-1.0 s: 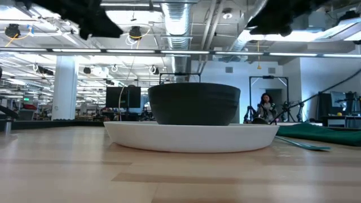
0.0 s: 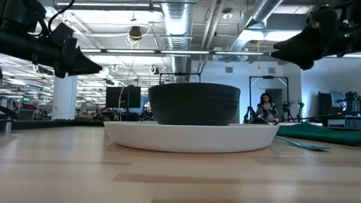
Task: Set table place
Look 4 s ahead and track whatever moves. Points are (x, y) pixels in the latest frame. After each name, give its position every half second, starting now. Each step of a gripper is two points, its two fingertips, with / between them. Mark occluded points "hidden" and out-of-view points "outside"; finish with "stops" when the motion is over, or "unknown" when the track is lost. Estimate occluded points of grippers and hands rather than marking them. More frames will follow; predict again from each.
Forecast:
robot's right gripper: (273, 47)/(272, 55) (280, 50)/(276, 58) stops

